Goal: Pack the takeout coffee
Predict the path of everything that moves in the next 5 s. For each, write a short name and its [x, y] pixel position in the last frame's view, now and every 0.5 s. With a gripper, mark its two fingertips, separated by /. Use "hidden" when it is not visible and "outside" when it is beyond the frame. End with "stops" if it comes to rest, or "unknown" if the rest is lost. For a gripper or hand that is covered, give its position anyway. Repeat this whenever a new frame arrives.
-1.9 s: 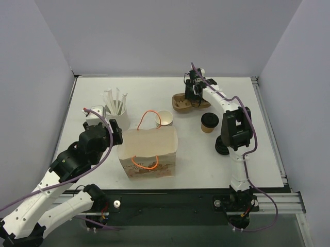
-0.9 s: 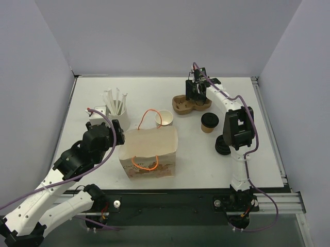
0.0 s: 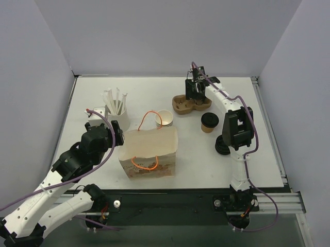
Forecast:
robot's right gripper: [187, 99]/[195, 98] [184, 98]/[197, 97] [183, 98]/[197, 97] [180, 102]/[194, 100] [185, 100]/[197, 100] [185, 97]/[196, 97] [179, 99]/[193, 98] [186, 99]/[198, 99] [187, 102]/[195, 101] stops

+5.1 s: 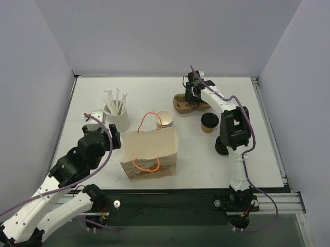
robot's right gripper: [189, 101]/[195, 101] [188, 101]/[194, 101] [188, 101]/[194, 101] [185, 99]/[192, 99] [187, 99]/[193, 99] [183, 99]/[191, 99] [183, 99]/[191, 98] [184, 100]/[190, 99] [188, 99]/[193, 99] [192, 90]/[197, 91] [193, 94]/[198, 94]

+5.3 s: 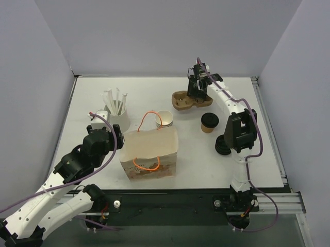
brown pulp cup carrier: [192, 99] [194, 99] [194, 99] [195, 96] [192, 94] [181, 120] [160, 134] [147, 139] [146, 141] [147, 145] hidden
robot's left gripper: [106, 135]/[122, 134] [107, 134]/[122, 134] [107, 135]/[123, 134] [107, 134]/[122, 134] [103, 131]/[119, 131] [101, 143]/[114, 141] [97, 148]/[110, 147] [98, 149]/[110, 148] [100, 149]/[112, 148] stops
robot's right gripper: [190, 95]/[195, 96] [191, 95]/[196, 96] [192, 94]/[197, 94] [195, 90]/[200, 90] [194, 78]/[200, 79] [182, 110]/[186, 110] [146, 138]/[152, 137] [146, 135]/[153, 136] [147, 136]/[153, 137] [146, 139]/[152, 140] [144, 145]/[150, 144]

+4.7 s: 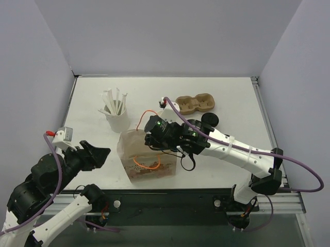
brown pulp cup carrier: [148, 147] hidden hidden hidden hidden hidden hidden hidden hidden [152, 153] [156, 149]
paper bag with orange handles: [148, 154] [149, 154] [149, 153] [151, 152] [152, 151] [149, 152] [148, 152] [148, 152] [149, 151] [154, 146] [157, 148]
robot's left gripper: [97, 150]/[110, 149] [103, 149]/[117, 148] [112, 145]/[123, 145] [126, 138]/[126, 138] [125, 137]/[125, 137] [117, 137]/[127, 136] [116, 138]/[127, 137] [118, 136]/[128, 136] [118, 138]/[122, 138] [129, 128]/[129, 128] [132, 139]/[132, 139]
robot's right gripper: [146, 140]/[152, 140] [140, 148]/[147, 146] [161, 136]/[171, 135] [174, 137]/[183, 137] [183, 136]/[183, 136] [178, 133]/[185, 133] [172, 132]/[179, 131] [173, 128]/[177, 127] [173, 128]/[177, 128] [170, 120]/[183, 118] [202, 117]/[216, 116]

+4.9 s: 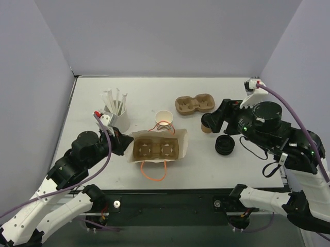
brown pulp cup carrier: [156, 149] [155, 154] [165, 151] [163, 150] stops
paper bag with orange handles: [157, 147] [156, 158] [160, 155] [158, 154] stops
robot's right gripper: [203, 116]/[217, 115] [190, 119]/[205, 118] [206, 106]/[222, 108] [202, 119]/[218, 118] [204, 120]/[220, 119] [203, 119]/[218, 119] [203, 116]/[218, 116] [203, 117]/[217, 118] stops

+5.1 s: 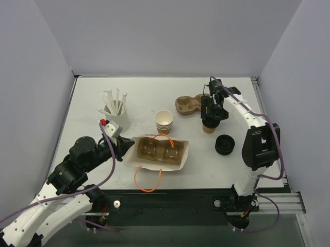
paper bag with orange handles: [157, 152] [157, 153] [157, 153] [158, 153] [159, 154] [158, 154] [154, 153] [153, 153] [158, 151] [162, 149] [161, 147]
brown coffee cup with black lid: [210, 123] [203, 92] [168, 124] hidden hidden hidden [152, 145] [152, 145] hidden hidden hidden
robot's left gripper: [134, 141]/[134, 141] [134, 141]/[134, 141] [135, 141]/[135, 141] [132, 140]/[132, 140] [136, 145]/[136, 145] [137, 143]/[137, 143] [125, 148]/[131, 152] [126, 153]/[129, 155] [135, 150]/[135, 150] [135, 154]/[135, 154] [135, 155]/[135, 155]
robot's right gripper: [204, 119]/[217, 119] [201, 93]/[216, 89] [173, 128]/[182, 112] [160, 161]/[164, 142] [156, 164]/[157, 148] [157, 157]/[158, 142] [158, 160]/[160, 145] [159, 161]/[161, 146] [166, 154]/[168, 140] [165, 156]/[166, 142] [163, 153]/[164, 140]

